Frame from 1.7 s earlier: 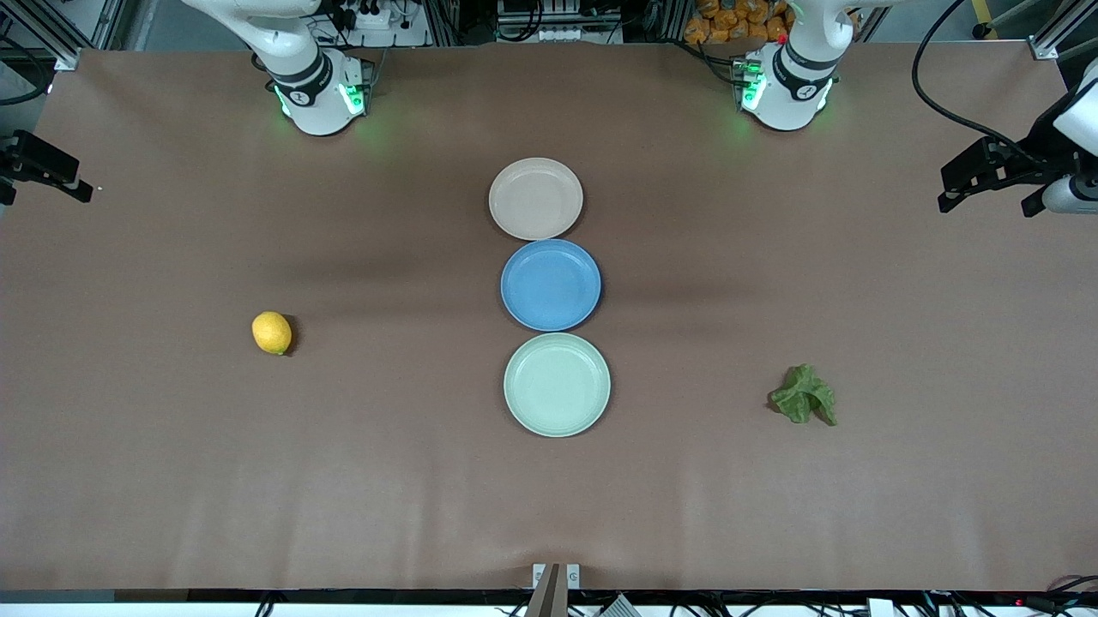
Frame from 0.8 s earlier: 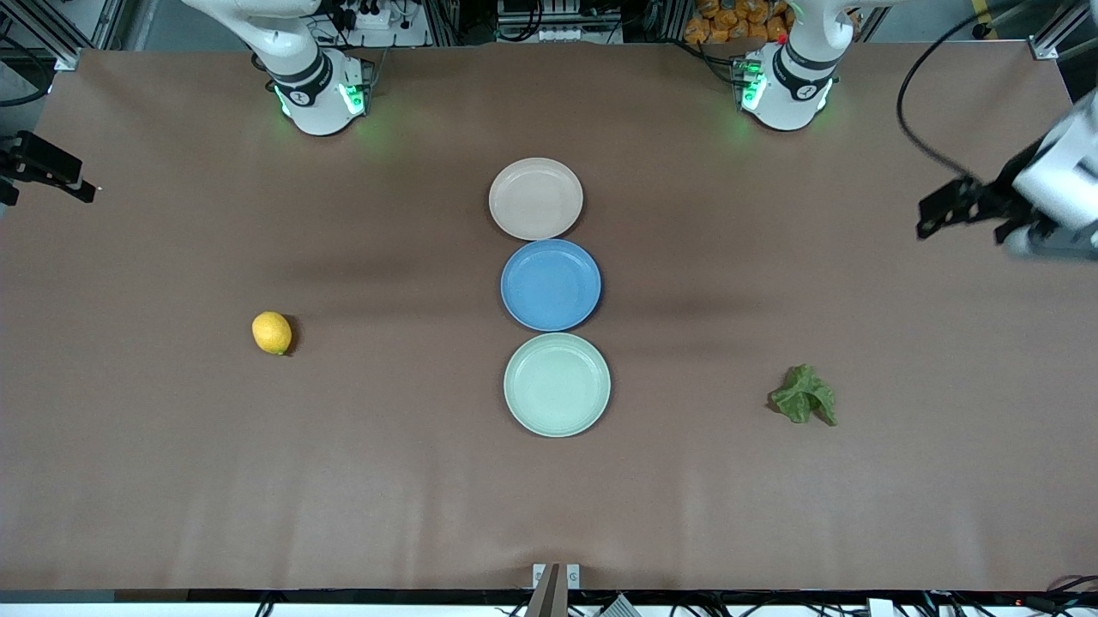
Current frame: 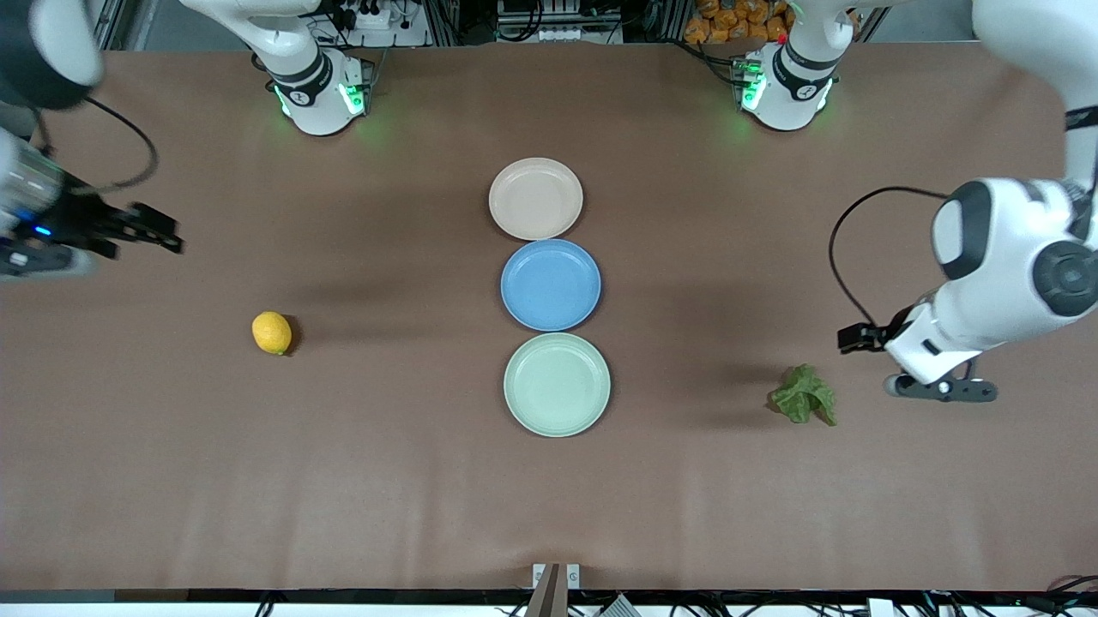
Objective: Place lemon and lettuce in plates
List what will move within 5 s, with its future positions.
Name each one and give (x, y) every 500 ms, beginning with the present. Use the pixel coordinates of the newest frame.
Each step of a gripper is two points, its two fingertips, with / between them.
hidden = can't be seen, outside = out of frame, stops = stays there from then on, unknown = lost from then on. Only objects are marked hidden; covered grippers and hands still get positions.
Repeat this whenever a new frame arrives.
yellow lemon: (271, 333) (271, 333) (272, 334) (274, 337) (270, 341) (264, 343) (264, 343) (261, 346) (259, 348) (269, 343) (300, 327)
green lettuce leaf: (803, 396) (803, 396) (803, 397) (802, 400) (801, 402) (799, 405) (800, 405) (802, 410) (802, 415) (790, 419) (751, 420)
robot's left gripper: (845, 349)/(901, 353) (801, 366)/(850, 371) (794, 375)/(842, 382) (794, 381)/(841, 388) (790, 388)/(837, 395) (788, 389)/(835, 396) (789, 391)/(832, 398) (794, 397)/(824, 402) (800, 401)/(817, 403) (802, 409)/(805, 409) (763, 412)/(765, 413)
robot's right gripper: (119, 252)/(179, 247) (215, 289)/(266, 282) (246, 314)/(293, 307) (263, 336)/(307, 326) (252, 341)/(295, 327) (244, 344)/(287, 329) (245, 344)/(288, 330) (237, 349)/(280, 334) (246, 349)/(276, 338) (253, 345)/(283, 334) (284, 328)/(314, 319)

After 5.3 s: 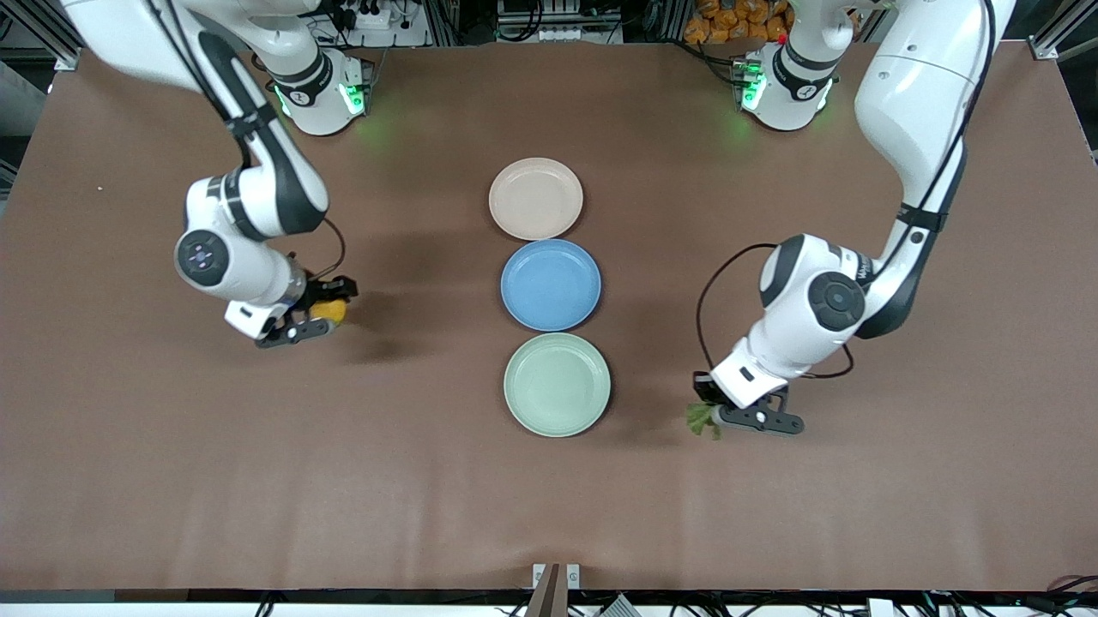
yellow lemon: (328, 310) (381, 272) (443, 235) (487, 209) (510, 200) (522, 199) (526, 209) (527, 216) stops
green lettuce leaf: (707, 416) (643, 397) (599, 393) (564, 384) stops
robot's left gripper: (712, 407)/(715, 408) (641, 381)/(643, 382) (597, 382)/(599, 382) (562, 374)/(565, 374) (557, 379)/(576, 376) (552, 383)/(593, 377) (593, 392)/(637, 381) (706, 384)/(760, 377) (816, 334)/(880, 328) (867, 261)/(939, 254) (895, 226)/(966, 216)
robot's right gripper: (314, 307)/(345, 299) (366, 263)/(398, 258) (431, 222)/(463, 224) (475, 199)/(506, 205) (502, 190)/(531, 198) (509, 186)/(539, 195) (504, 188)/(543, 201) (463, 246)/(505, 255) (375, 289)/(421, 291) (316, 295)/(363, 294) (274, 265)/(325, 262)

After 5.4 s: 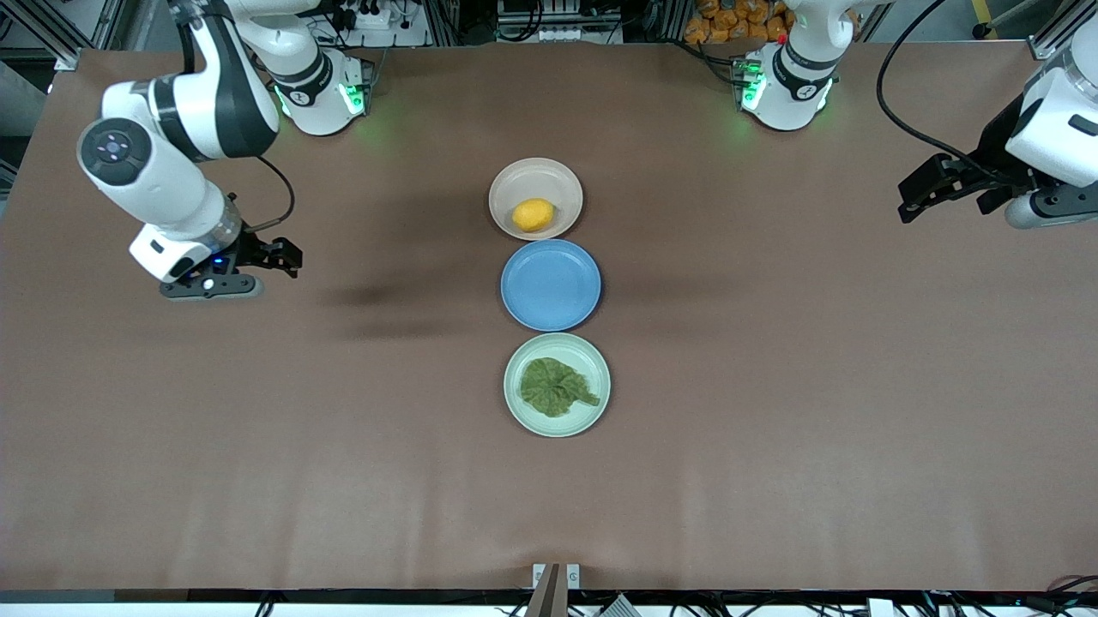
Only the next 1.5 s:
robot's right gripper: (239, 276)/(293, 273) (190, 263)/(249, 256) (119, 227)/(186, 220) (96, 224)/(167, 216)

